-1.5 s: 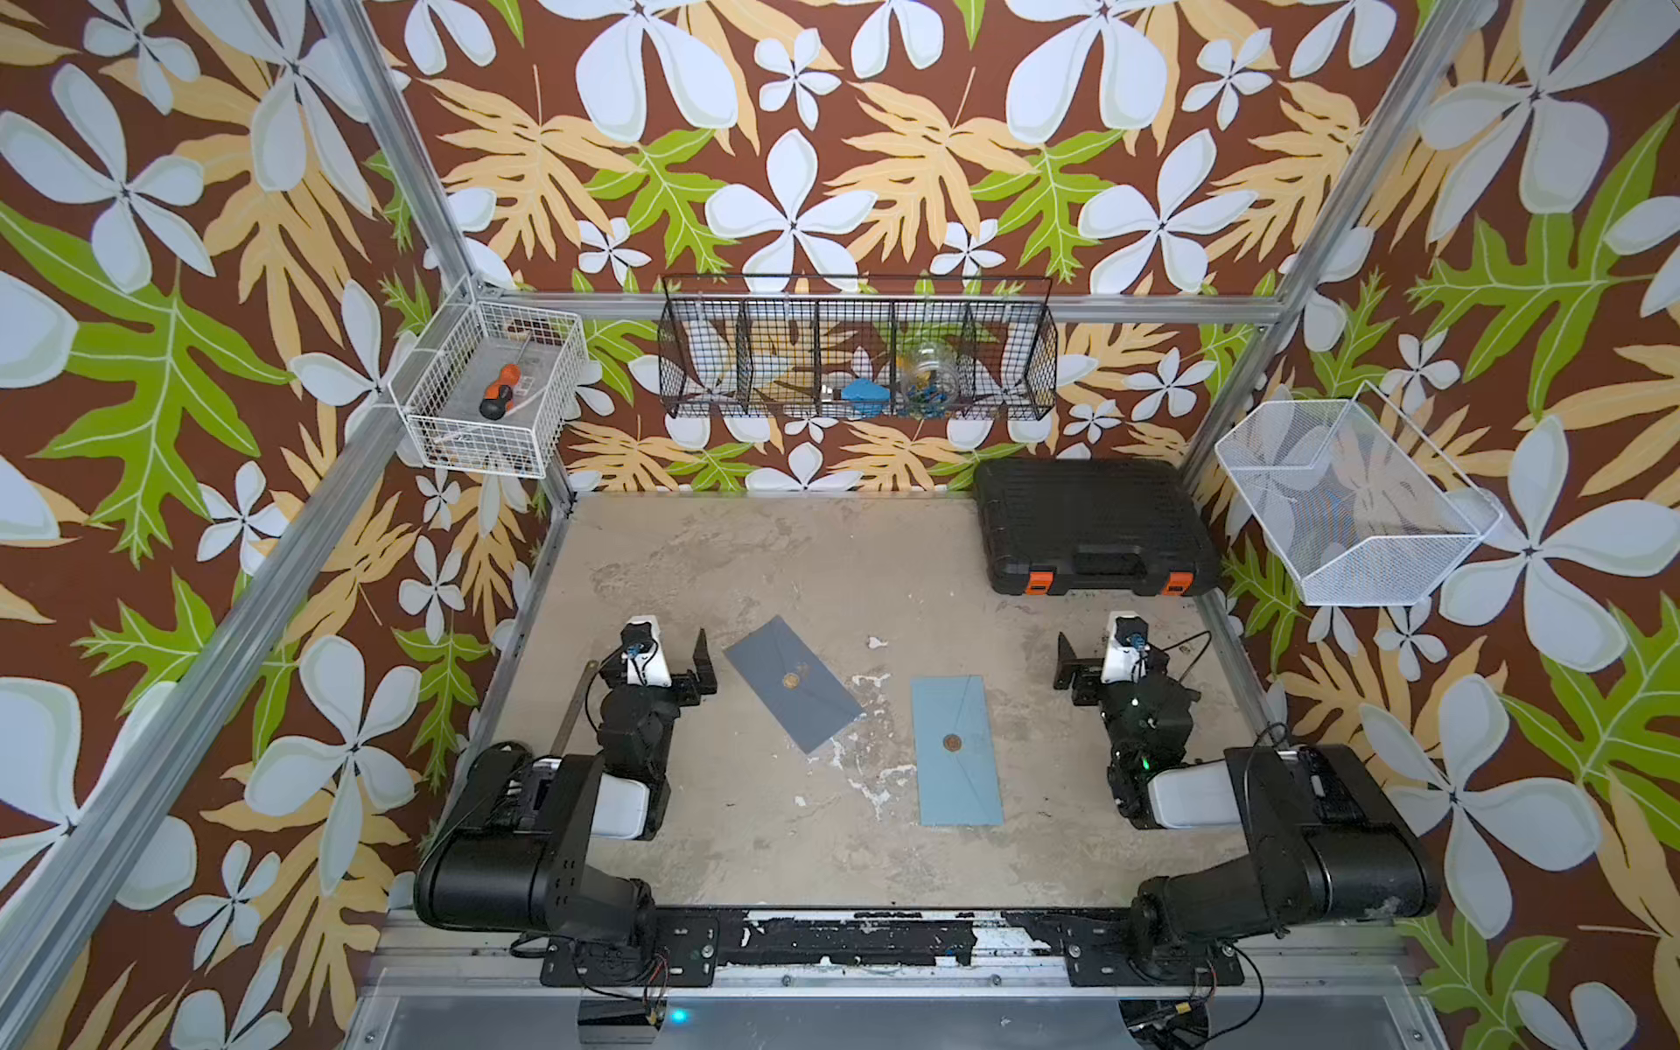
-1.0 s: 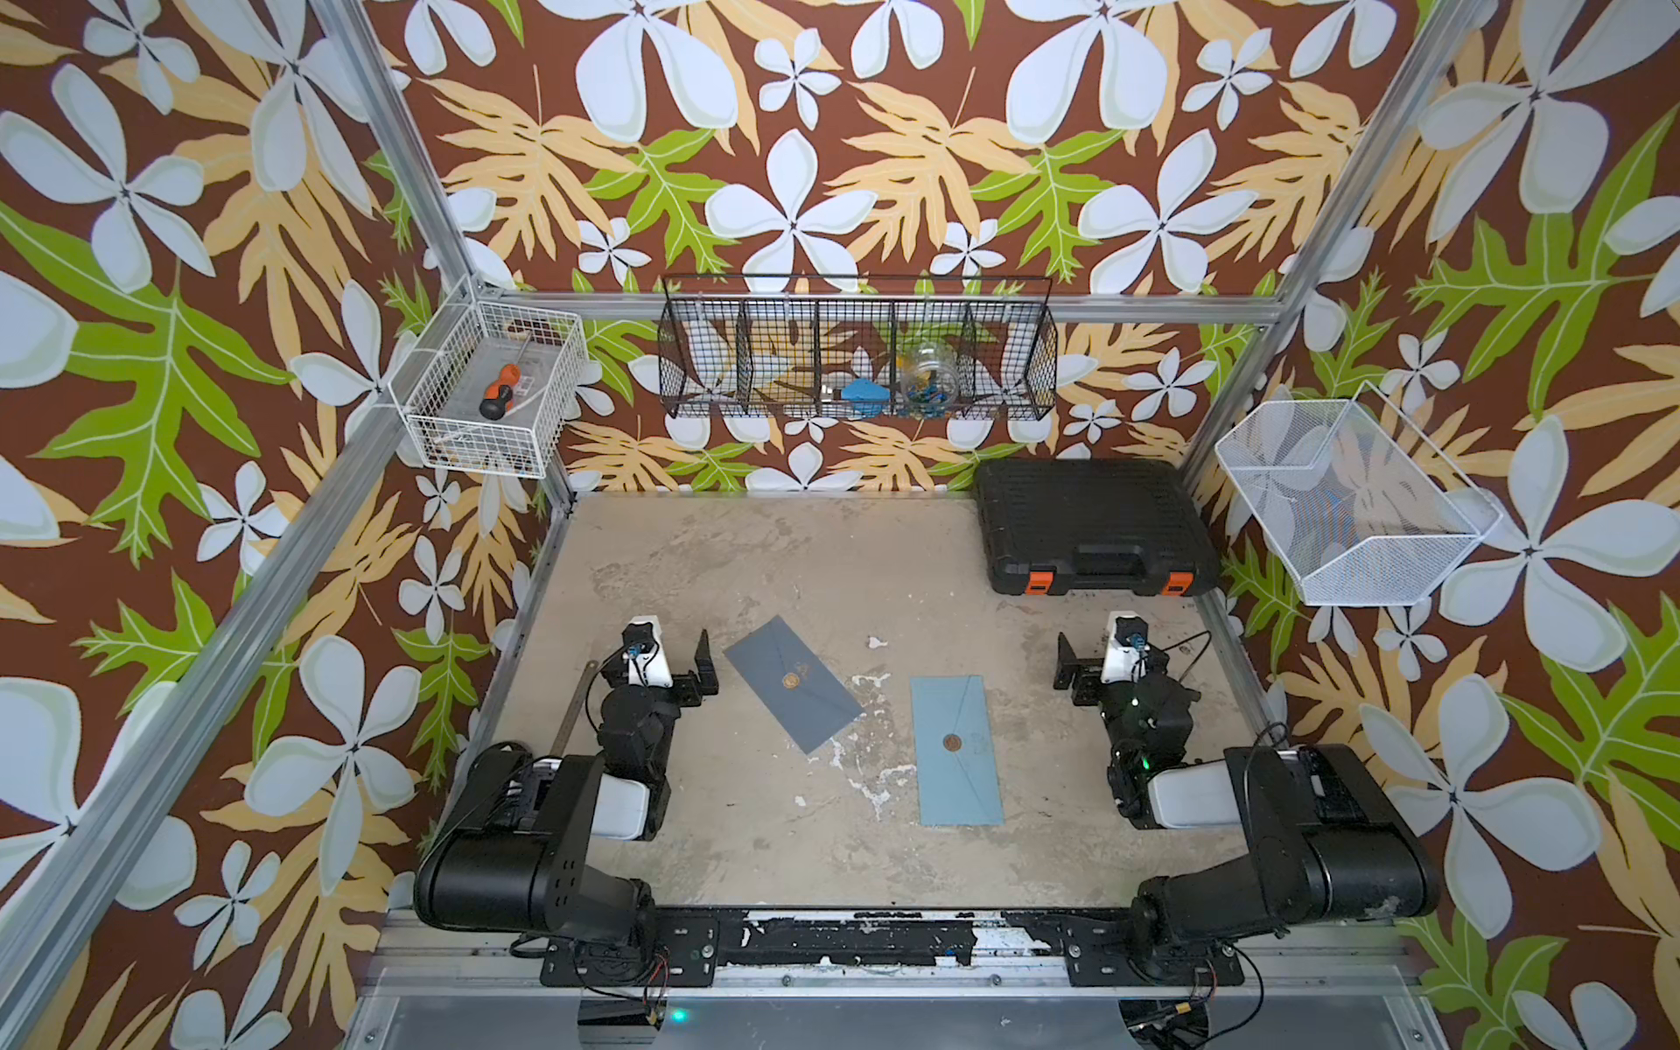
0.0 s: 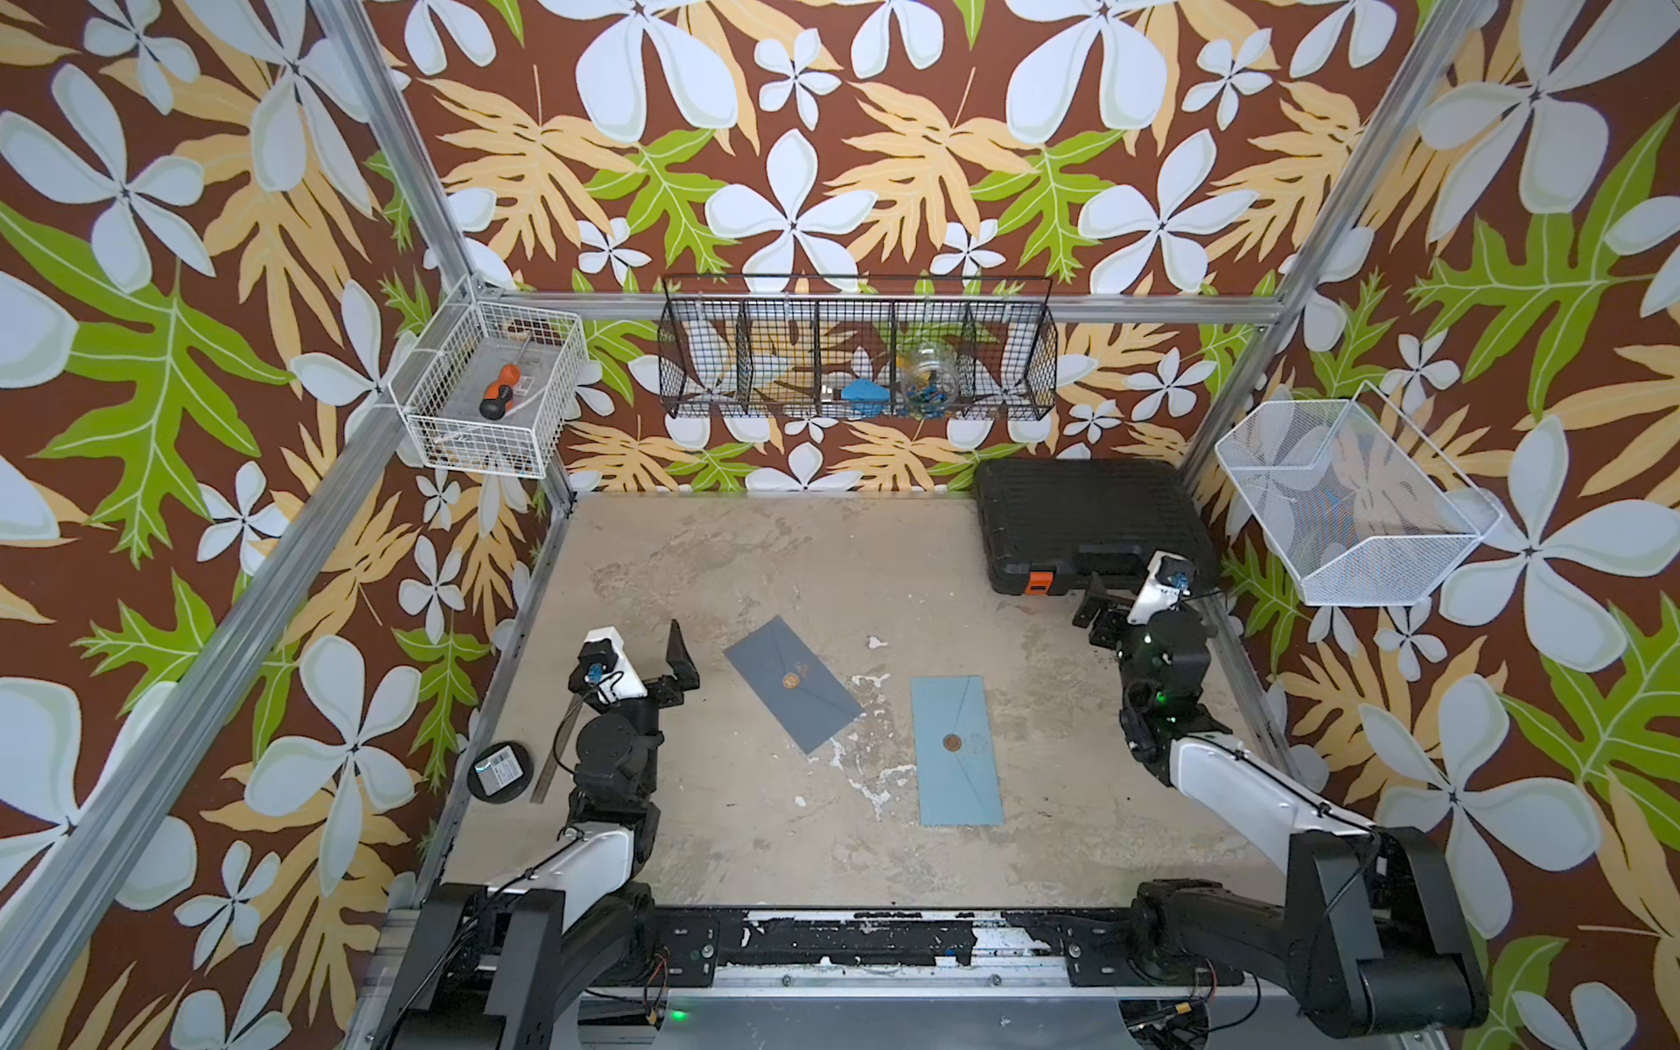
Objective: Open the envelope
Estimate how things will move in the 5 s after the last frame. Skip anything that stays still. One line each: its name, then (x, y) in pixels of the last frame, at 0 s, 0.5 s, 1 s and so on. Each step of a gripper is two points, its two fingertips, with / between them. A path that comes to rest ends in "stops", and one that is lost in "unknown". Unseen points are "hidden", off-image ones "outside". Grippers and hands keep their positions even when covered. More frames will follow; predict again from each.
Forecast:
robot's left gripper: (603, 636)/(673, 623) (631, 631)/(679, 599) (812, 659)/(852, 656) (821, 666)/(869, 661) (798, 680)/(848, 671) (793, 679)/(840, 664) (804, 666)/(850, 653) (876, 715)/(909, 710) (894, 739)/(927, 732) stops
robot's right gripper: (1095, 575)/(1164, 592) (1053, 615)/(1097, 645) (1020, 668)/(1063, 690) (996, 677)/(1037, 694) (993, 681)/(1034, 698) (982, 699)/(1024, 715) (978, 704)/(1018, 719) (968, 706)/(999, 716) (964, 711)/(991, 721) (960, 714)/(984, 725) (958, 717)/(978, 728)

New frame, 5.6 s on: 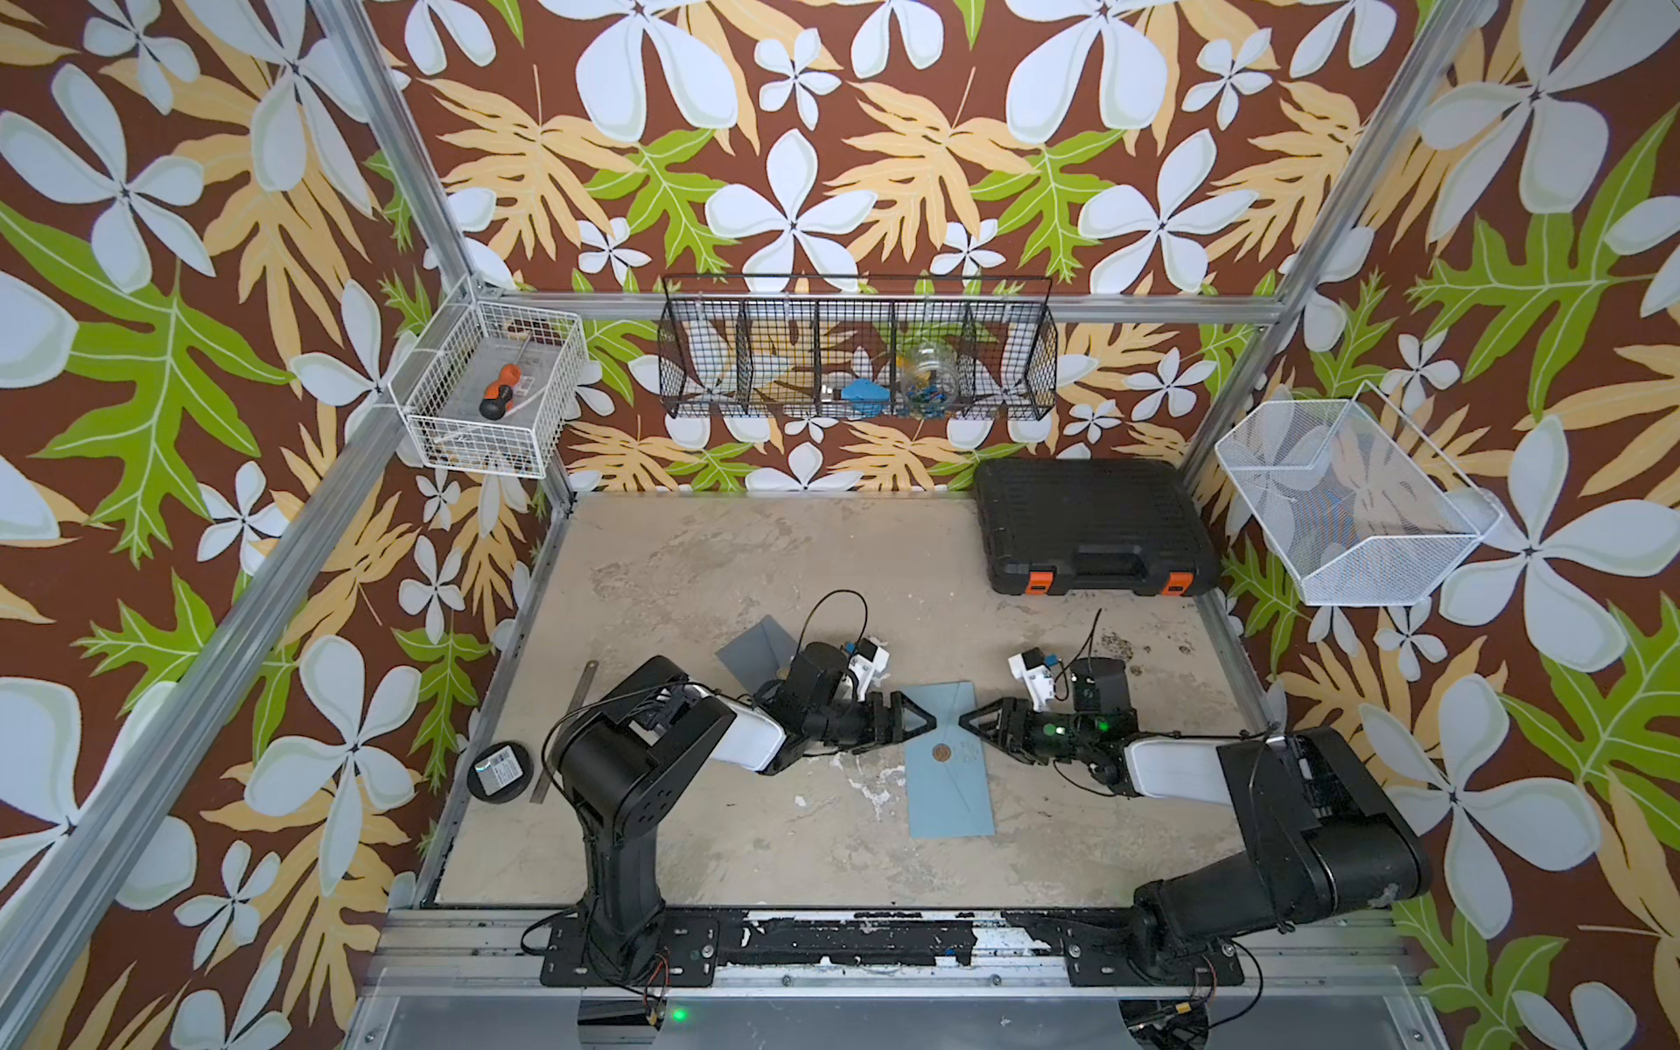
light blue envelope: (945, 759) (941, 759) (940, 759) (941, 751) (942, 718) (920, 701) (900, 699) stops
robot's left gripper: (904, 733)/(935, 724) (906, 727)/(937, 718) (904, 729)/(937, 720) (904, 728)/(936, 719) (875, 668)/(913, 665) (829, 669)/(870, 662) (809, 668)/(848, 656) (797, 661)/(837, 649) (793, 680)/(832, 667) stops
robot's right gripper: (961, 721)/(975, 731) (958, 721)/(968, 729) (955, 721)/(964, 729) (954, 724)/(954, 724) (962, 673)/(963, 673) (942, 675)/(943, 675) (905, 663)/(907, 663) stops

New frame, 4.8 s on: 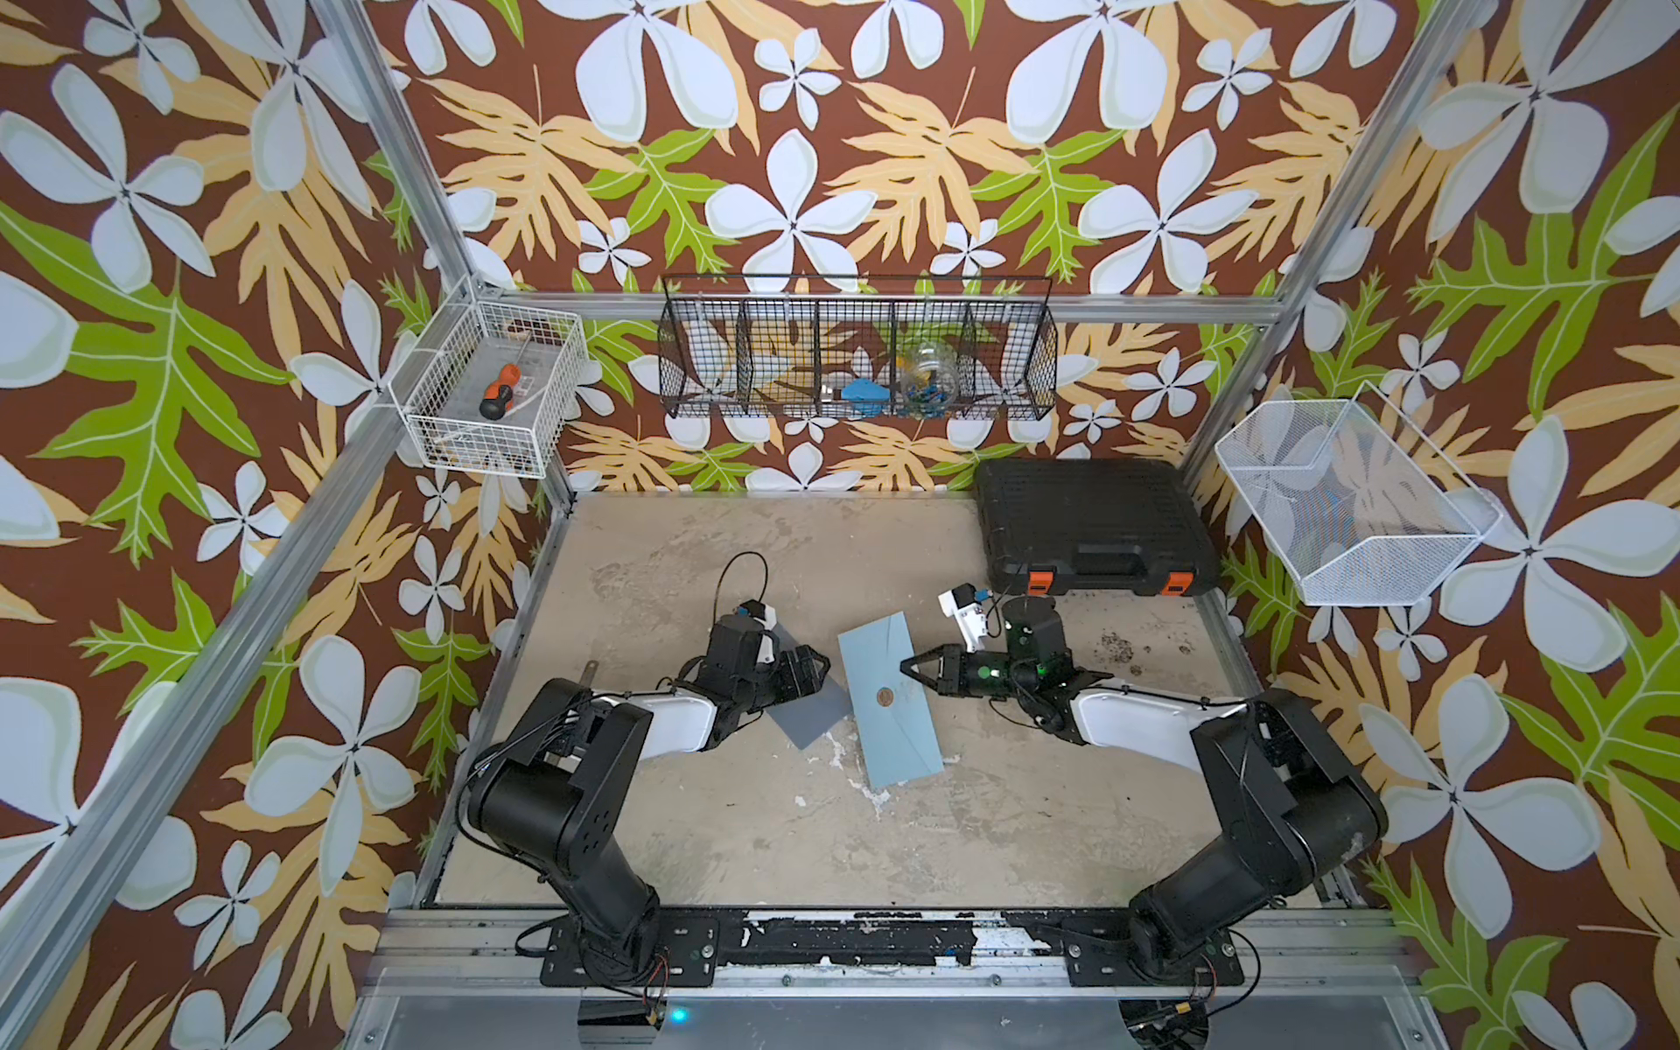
light blue envelope: (890, 701) (890, 701) (887, 698) (878, 691) (862, 686) (845, 682) (840, 688) (853, 699) (864, 700) (876, 673) (882, 657)
dark grey-blue envelope: (790, 682) (788, 685) (788, 685) (788, 687) (791, 684) (801, 693) (801, 693) (817, 703) stops
robot's left gripper: (787, 679)/(828, 665) (786, 671)/(827, 657) (783, 680)/(825, 665) (784, 684)/(823, 669) (788, 682)/(820, 665) (793, 690)/(817, 672) (794, 689)/(815, 672) (819, 702)/(841, 689) (810, 705)/(839, 689) (806, 660)/(833, 648) (838, 640)/(849, 636)
robot's right gripper: (901, 667)/(903, 667) (901, 667)/(903, 667) (899, 665)/(900, 665) (891, 660)/(892, 660) (874, 649)/(875, 649) (855, 650)/(856, 650) (850, 655)/(851, 655) (874, 673)/(876, 674) (874, 675)/(876, 675) (888, 634)/(889, 634) (898, 620)/(899, 620)

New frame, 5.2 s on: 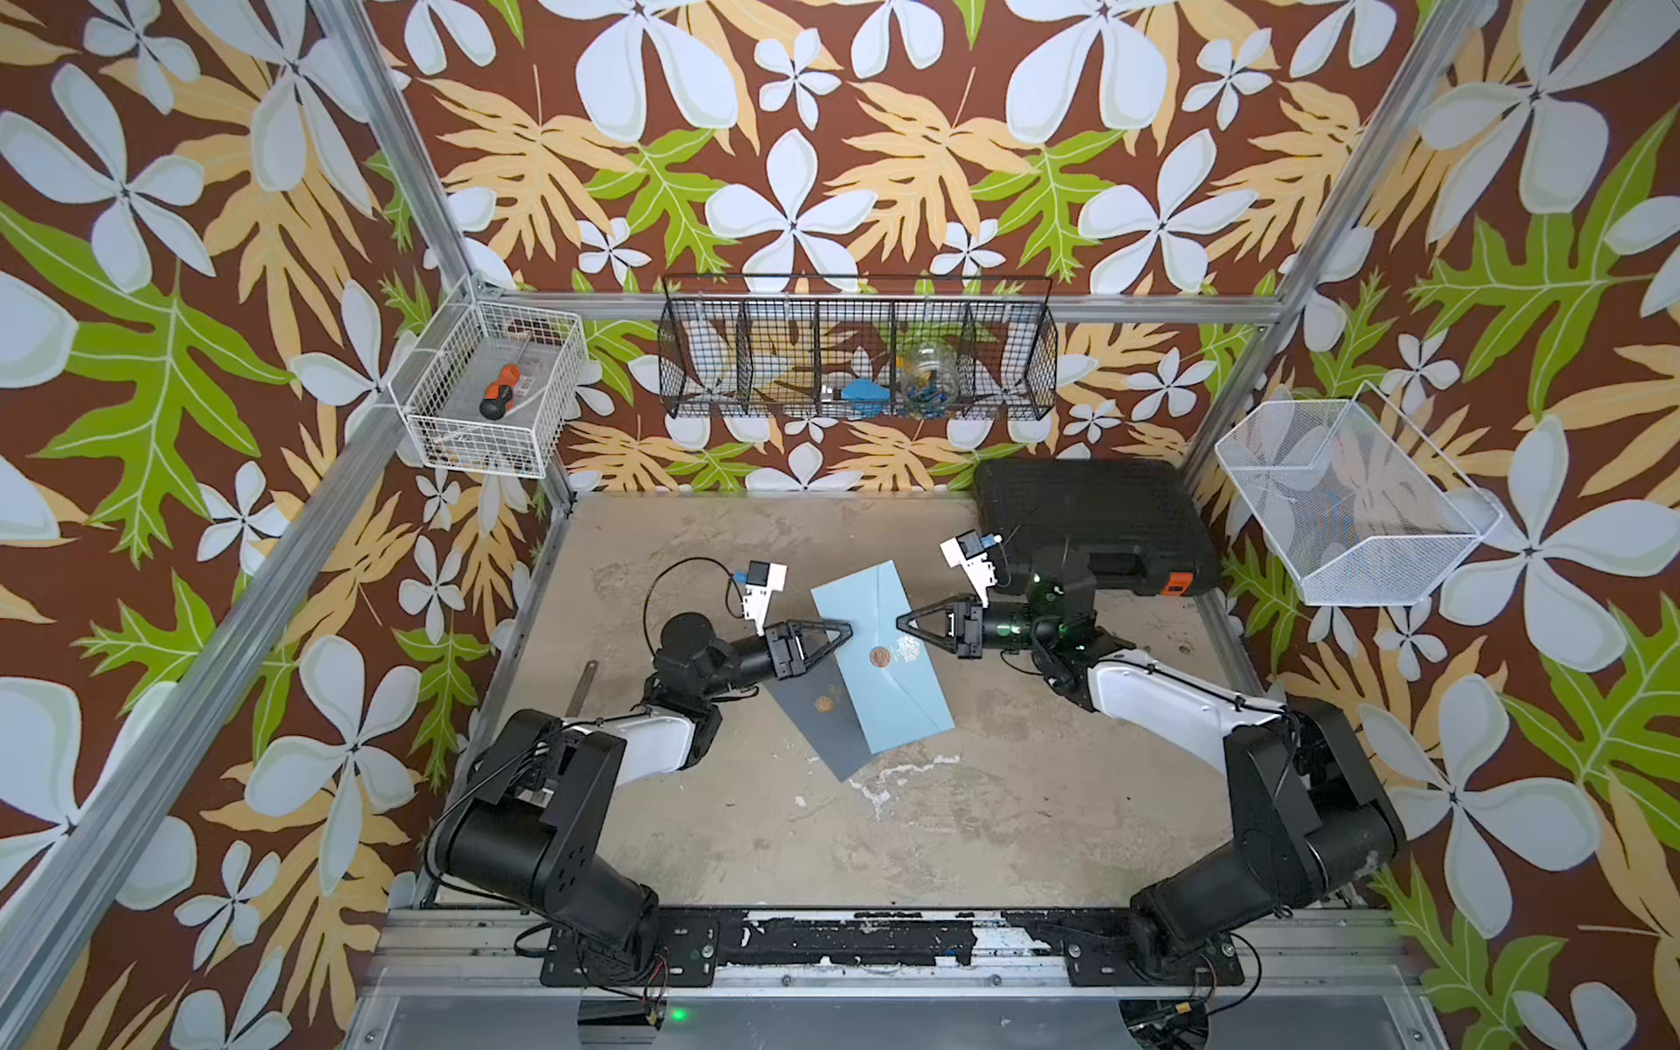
robot's right gripper: (898, 623)/(898, 623) (895, 624)/(895, 624) (898, 619)/(903, 615) (916, 595)/(952, 584) (882, 599)/(928, 584) (874, 597)/(921, 587) (875, 597)/(921, 590) (876, 590)/(921, 586) (879, 595)/(916, 592) (874, 602)/(908, 601) (873, 610)/(896, 609)

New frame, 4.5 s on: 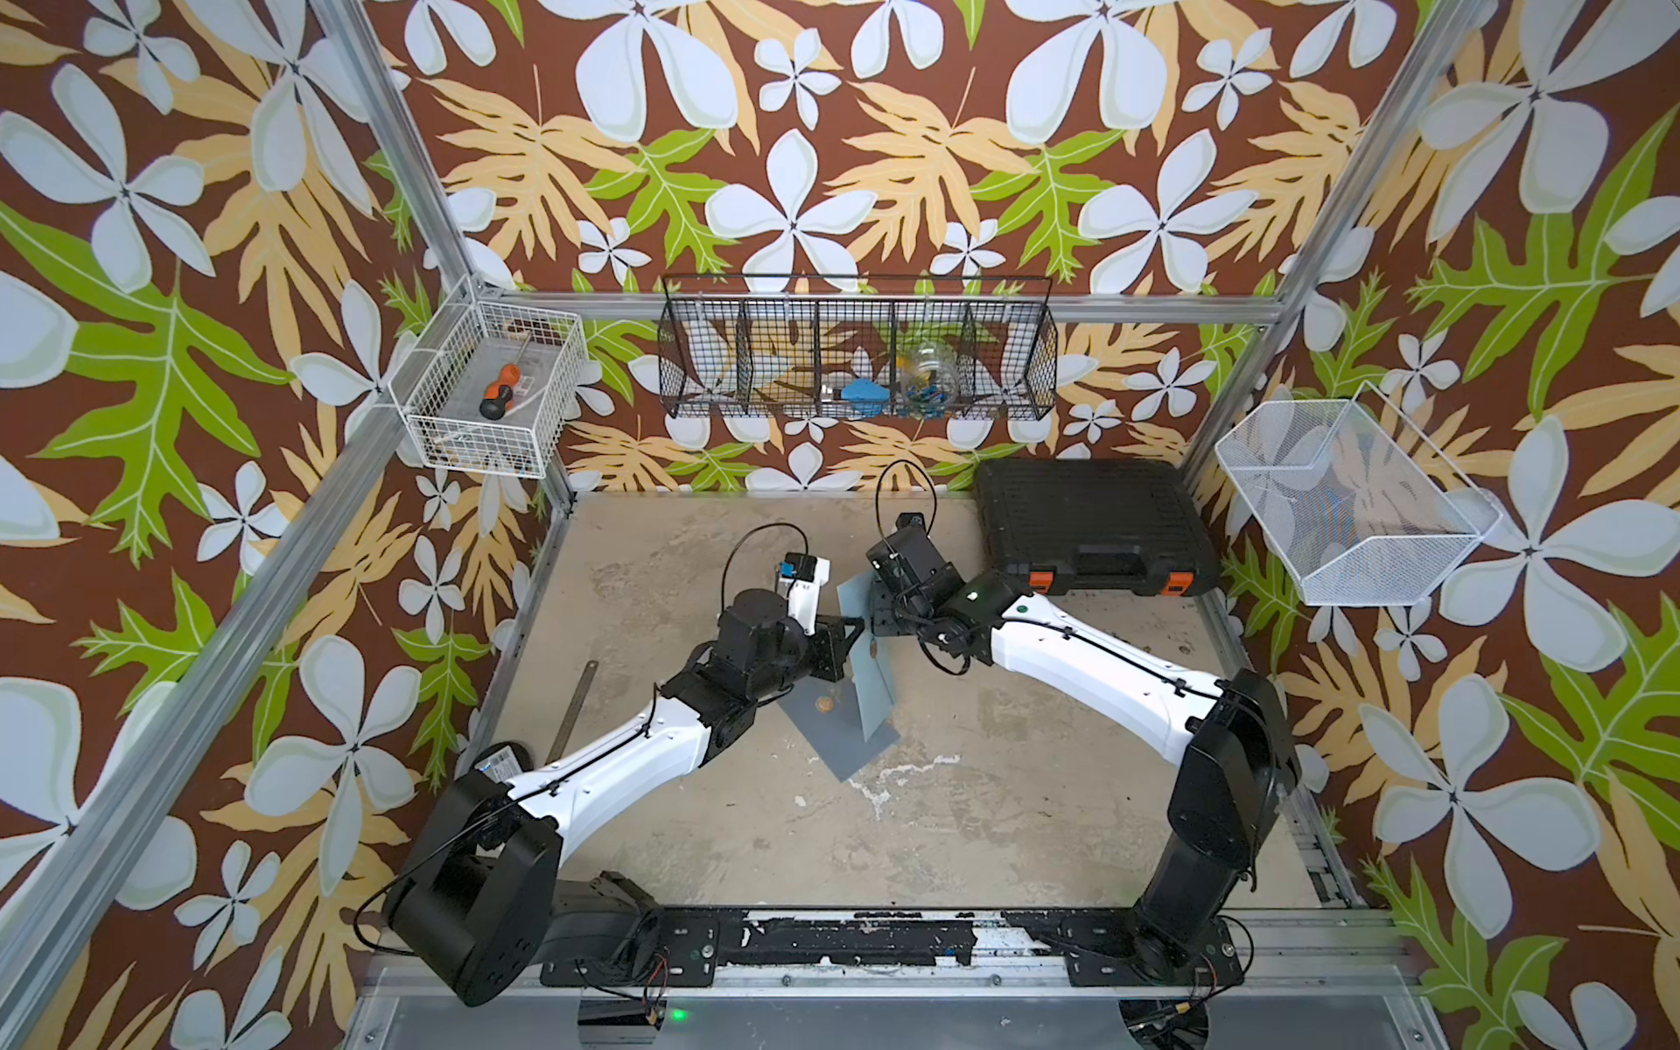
light blue envelope: (866, 651) (865, 651) (864, 651) (864, 651) (868, 649) (876, 644) (888, 649) (898, 655) (901, 658) (916, 661) (940, 667)
robot's right gripper: (874, 602)/(908, 601) (873, 610)/(896, 609) (878, 609)/(889, 609) (881, 608)/(883, 608) (883, 607)/(885, 607) (908, 605)/(913, 604) (921, 624)/(934, 619) (938, 632)/(939, 631) (944, 635)/(945, 635) (953, 643)/(954, 643) (974, 647)/(975, 647)

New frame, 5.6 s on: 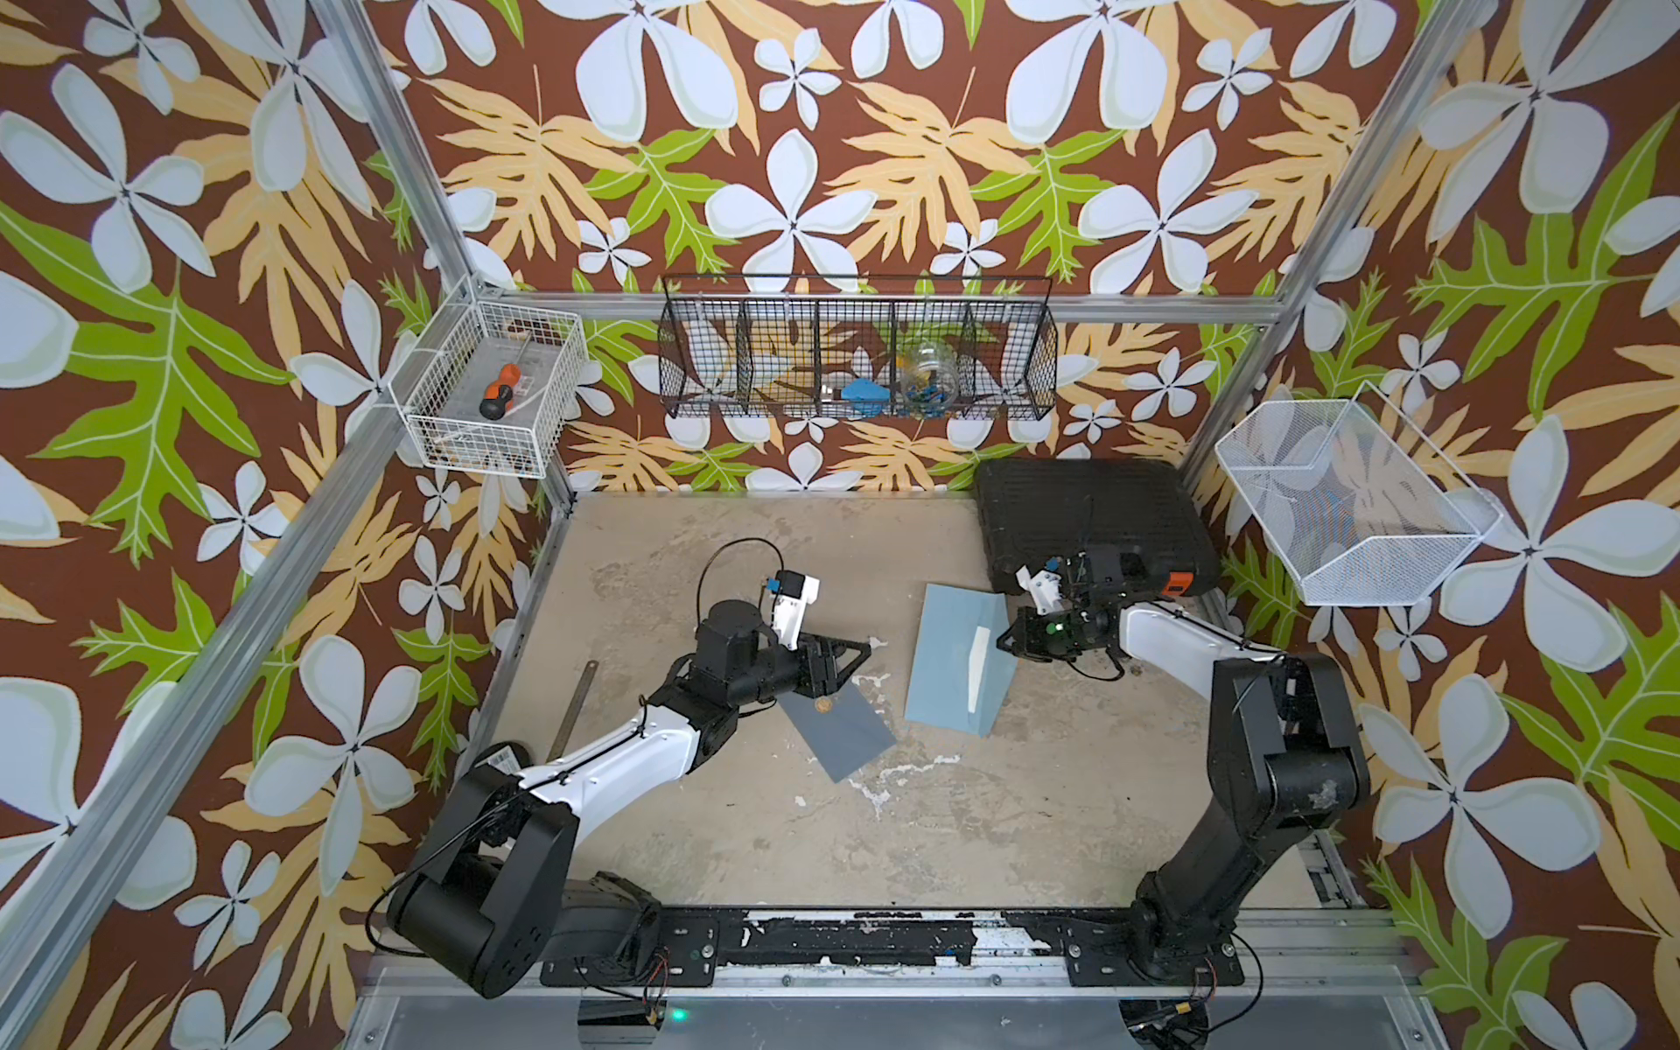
robot's left gripper: (847, 645)/(870, 650) (843, 642)/(866, 647) (837, 636)/(862, 642) (823, 634)/(849, 638) (779, 657)/(807, 652) (767, 693)/(792, 677) (771, 704)/(795, 686) (774, 715)/(798, 694) (781, 713)/(803, 693) (772, 699)/(795, 676) (770, 712)/(791, 684)
robot's right gripper: (997, 644)/(998, 644) (996, 649)/(1012, 652) (1004, 656)/(1024, 660) (1004, 615)/(1037, 619) (929, 632)/(956, 625) (858, 668)/(886, 659) (836, 675)/(862, 669) (826, 675)/(850, 670) stops

